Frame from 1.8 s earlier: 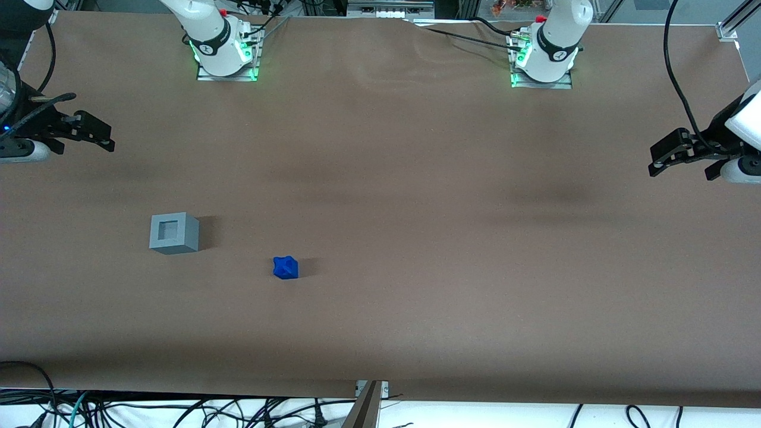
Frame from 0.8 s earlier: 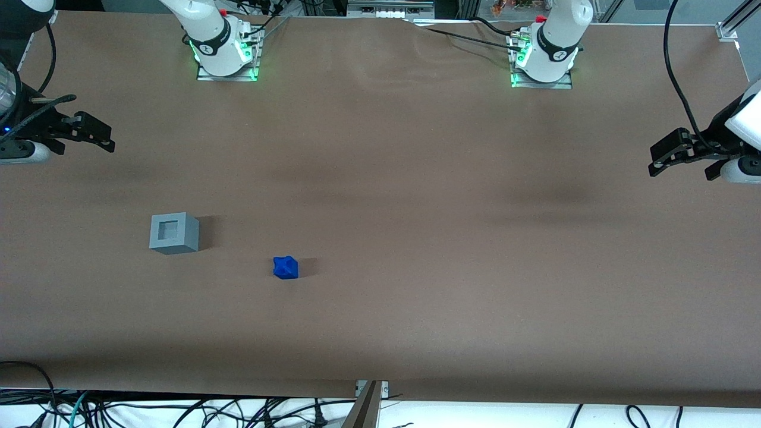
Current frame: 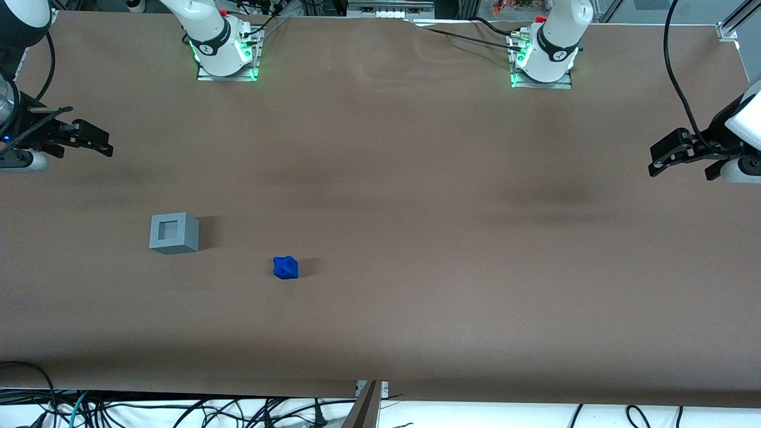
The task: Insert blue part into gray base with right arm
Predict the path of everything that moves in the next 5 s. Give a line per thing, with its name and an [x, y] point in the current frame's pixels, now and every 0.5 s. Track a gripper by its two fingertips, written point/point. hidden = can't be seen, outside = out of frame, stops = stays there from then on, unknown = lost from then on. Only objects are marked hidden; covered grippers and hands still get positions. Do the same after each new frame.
blue part: [285, 267] [285, 267] [285, 267] [285, 267] [285, 267] [286, 268] [287, 268] [284, 268] [239, 260] [194, 251] [149, 243]
gripper: [65, 155]/[109, 153] [66, 155]/[110, 153] [106, 169]/[148, 164] [184, 209]/[223, 204] [228, 246]/[265, 243] [255, 263]/[289, 260] [265, 271]/[298, 269] [279, 272]/[297, 270] [264, 268]/[282, 267] [200, 255]/[222, 253] [141, 245]/[163, 244]

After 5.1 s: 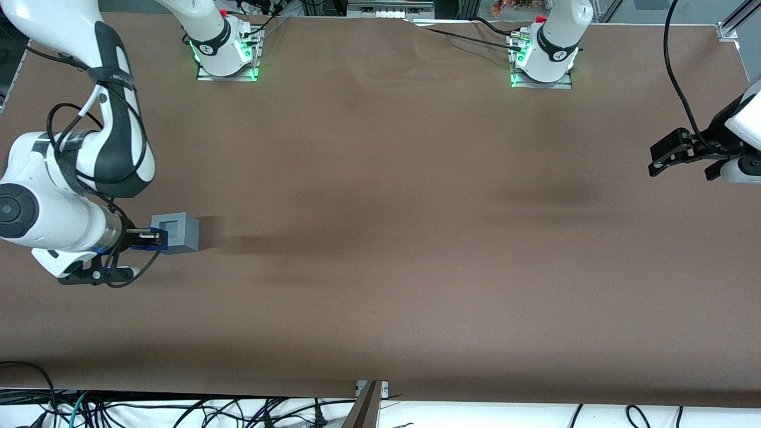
blue part: [146, 240] [151, 229] [156, 221] [159, 225] stops
gripper: [138, 243]/[159, 242] [139, 231]/[159, 229] [144, 225]/[163, 221] [147, 230]/[166, 226] [148, 229]/[166, 226] [149, 229]/[167, 226] [149, 232]/[167, 228] [151, 233]/[169, 230] [151, 233]/[170, 230] [140, 235]/[173, 229] [116, 213]/[153, 204]

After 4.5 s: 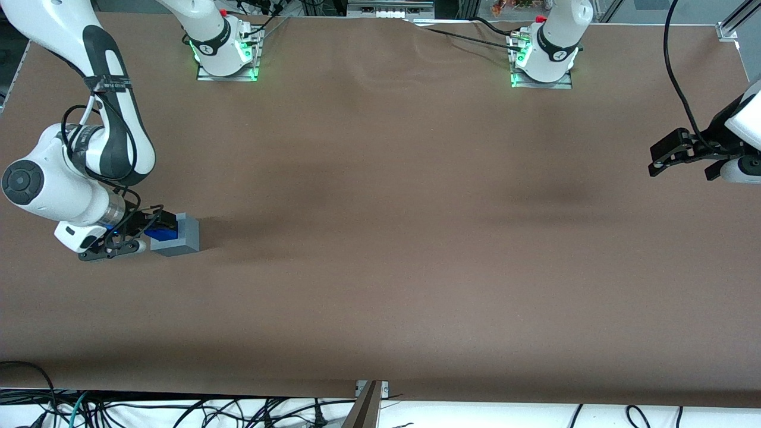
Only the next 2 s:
gripper: [140, 235]/[174, 228] [120, 215]/[156, 207] [78, 189]/[120, 178] [69, 170]/[113, 166] [70, 160]/[113, 159]

